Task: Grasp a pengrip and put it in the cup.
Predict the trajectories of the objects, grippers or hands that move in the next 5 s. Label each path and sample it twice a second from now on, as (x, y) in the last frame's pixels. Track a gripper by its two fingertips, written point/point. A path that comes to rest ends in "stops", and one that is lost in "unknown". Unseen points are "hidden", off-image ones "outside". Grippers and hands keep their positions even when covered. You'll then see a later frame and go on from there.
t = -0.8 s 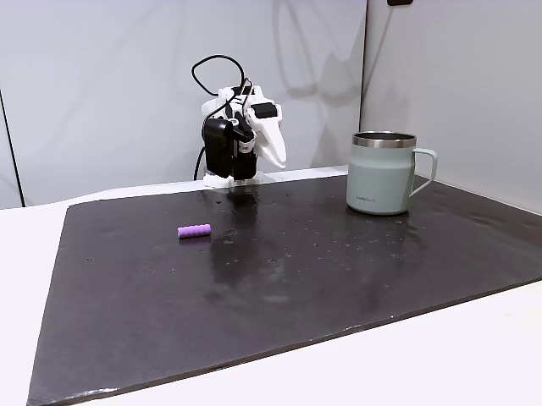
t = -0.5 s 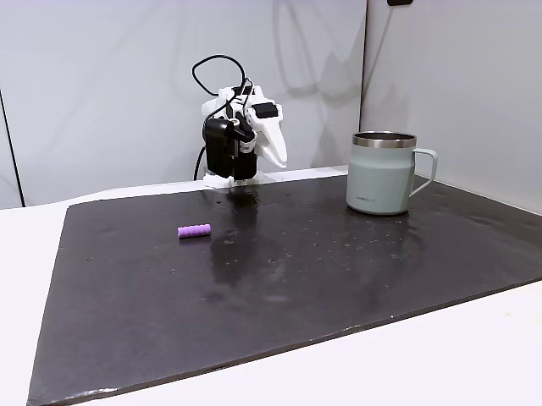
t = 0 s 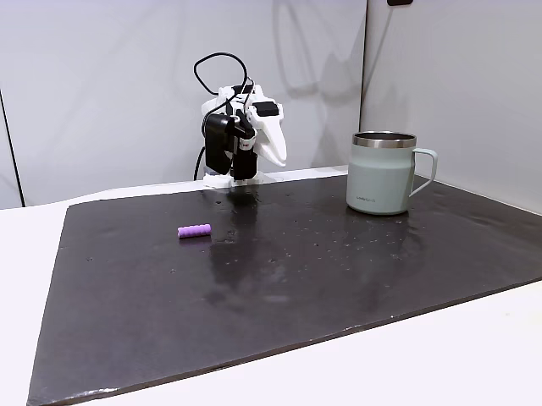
purple pen grip: (194, 231) (194, 231) (194, 231) (194, 231) (194, 231) (194, 231) (195, 226) (198, 213) (214, 139) (270, 104) hidden
white robot gripper: (285, 160)/(283, 166) (264, 118)/(263, 124) (225, 131)/(226, 129) (198, 157)/(201, 153) (179, 186)/(183, 178) (182, 222)/(186, 209) (194, 237)/(196, 225) (196, 219)/(198, 213) (211, 142)/(212, 140) (270, 106)/(266, 105) (322, 103)/(308, 105)

